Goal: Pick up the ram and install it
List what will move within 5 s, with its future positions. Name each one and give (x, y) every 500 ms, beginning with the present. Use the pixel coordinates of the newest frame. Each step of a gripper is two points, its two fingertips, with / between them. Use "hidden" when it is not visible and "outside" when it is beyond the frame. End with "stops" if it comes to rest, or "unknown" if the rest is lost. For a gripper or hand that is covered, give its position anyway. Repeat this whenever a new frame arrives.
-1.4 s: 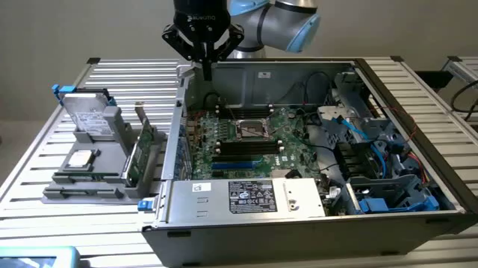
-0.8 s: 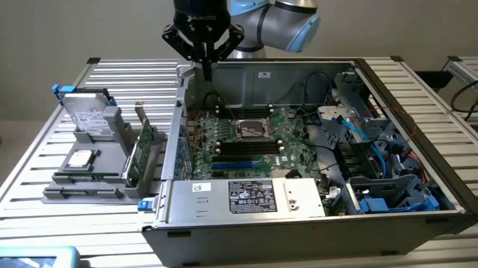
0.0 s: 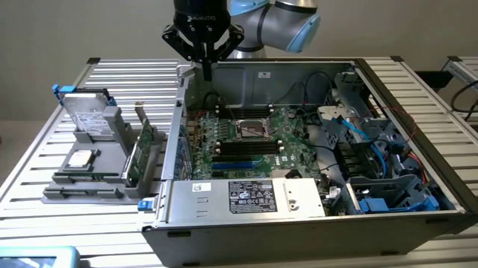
gripper: (208, 78)/(208, 78) (208, 82)/(208, 82) (207, 84)/(207, 84) (200, 85)/(200, 85) (190, 86)/(190, 86) (178, 89)/(178, 89) (165, 91)/(165, 91) (154, 96)/(153, 96) (143, 102)/(143, 102) (132, 109)/(132, 109) (122, 115)/(121, 115)

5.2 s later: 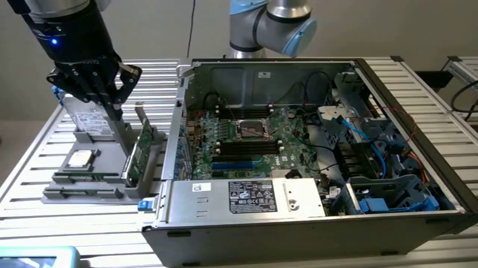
gripper: (118, 118)/(118, 118) (110, 122)/(110, 122) (100, 126)/(100, 126) (92, 132)/(91, 132) (83, 137)/(82, 137) (76, 141)/(76, 141) (72, 144)/(71, 144) (66, 145)/(66, 145) stops

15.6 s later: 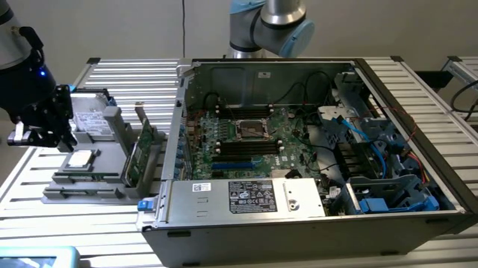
gripper: (70, 147)/(68, 151) (71, 144)/(64, 156) (71, 146)/(63, 161) (73, 151)/(65, 166) (74, 157)/(66, 172) (77, 162)/(69, 177) (80, 165)/(72, 180) (81, 169)/(74, 184) (83, 173)/(76, 188) (86, 177)/(79, 193) (88, 180)/(81, 195)

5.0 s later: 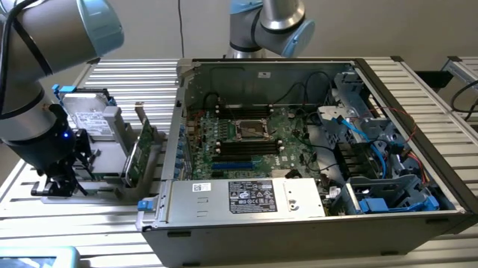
green RAM stick: (83, 192) (83, 192) (83, 192) (83, 192) (83, 192) (83, 192) (82, 190) (79, 186) (74, 180) (68, 173) (64, 169)
gripper: (88, 180)/(81, 195) (89, 182)/(83, 197) (90, 184)/(83, 199) (92, 185)/(85, 200) (92, 185)/(86, 200) (92, 186)/(86, 200) (90, 190)/(88, 194) (84, 186)/(84, 187) (79, 180)/(78, 181) (73, 174)/(73, 175) (69, 167)/(69, 168)

